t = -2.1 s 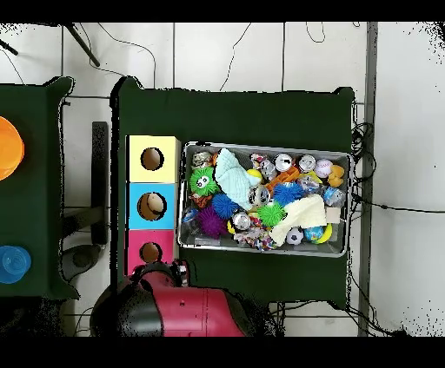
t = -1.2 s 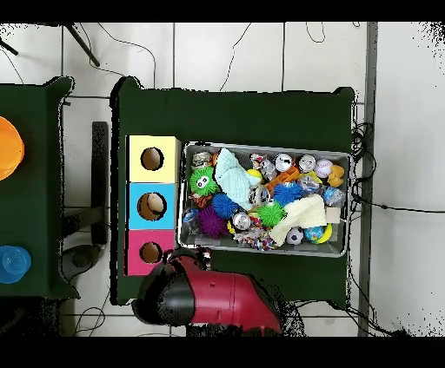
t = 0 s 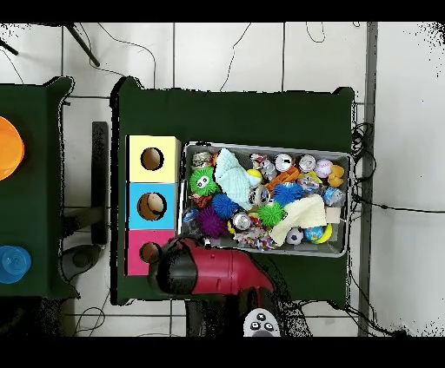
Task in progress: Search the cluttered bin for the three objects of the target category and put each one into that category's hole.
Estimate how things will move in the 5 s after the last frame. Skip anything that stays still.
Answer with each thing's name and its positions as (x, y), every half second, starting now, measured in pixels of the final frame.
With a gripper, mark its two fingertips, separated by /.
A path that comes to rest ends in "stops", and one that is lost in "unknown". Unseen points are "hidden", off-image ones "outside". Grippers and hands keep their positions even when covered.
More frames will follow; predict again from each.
gripper: (189, 239)/(203, 237) (189, 224)/(204, 222) (191, 217)/(205, 215) (191, 218)/(205, 217) (191, 216)/(205, 215) (194, 209)/(208, 208) (198, 202)/(211, 204) (198, 195)/(211, 200) (199, 198)/(212, 204) (203, 203)/(215, 209) (205, 206)/(217, 213)

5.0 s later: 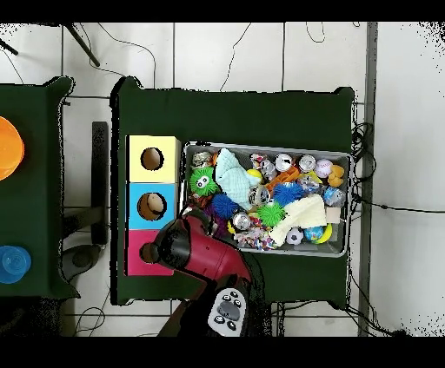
gripper: (205, 206)/(217, 213) (202, 210)/(214, 217) (195, 213)/(207, 219) (197, 215)/(208, 221) (200, 218)/(211, 223) (204, 220)/(216, 226) (203, 229)/(214, 235) (191, 230)/(203, 234) (189, 233)/(201, 238) (189, 230)/(201, 234) (189, 229)/(201, 234)

